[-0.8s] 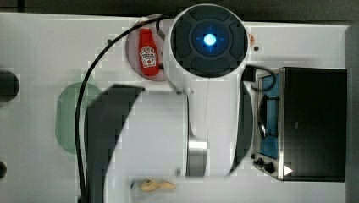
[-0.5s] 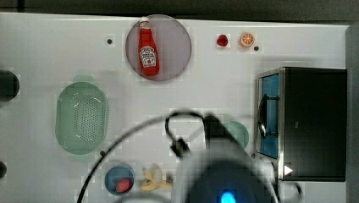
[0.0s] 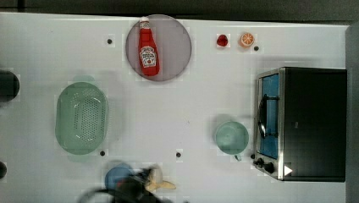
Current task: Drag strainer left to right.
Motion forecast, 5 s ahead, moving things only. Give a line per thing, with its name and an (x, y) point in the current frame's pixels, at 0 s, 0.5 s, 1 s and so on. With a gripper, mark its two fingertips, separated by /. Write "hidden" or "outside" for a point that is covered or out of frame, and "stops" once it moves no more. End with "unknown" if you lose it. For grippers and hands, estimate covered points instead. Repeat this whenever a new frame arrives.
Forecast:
green oval strainer: (82, 118) (82, 118) (82, 118) (82, 119) (85, 121) (88, 121) (96, 121) (113, 121) (136, 121) (154, 119) (172, 120)
gripper: outside/(142, 180) (111, 154)/(85, 133) (87, 149)/(74, 124) (79, 132)/(73, 107) (100, 143)/(98, 121) (107, 138)/(105, 116) (115, 132)/(114, 109) (135, 134)/(135, 112) (155, 130)/(158, 108) (172, 127)/(174, 104) (186, 129)/(188, 107)

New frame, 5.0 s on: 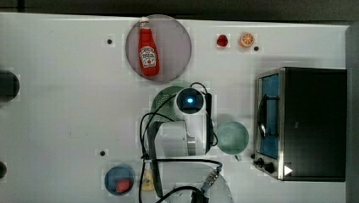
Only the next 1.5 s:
green oval strainer: (174, 121) (182, 121) (190, 122) (197, 122)
gripper: (188, 129)/(189, 108) (207, 133)/(209, 111) (212, 133)/(210, 111) (206, 132)/(199, 107)

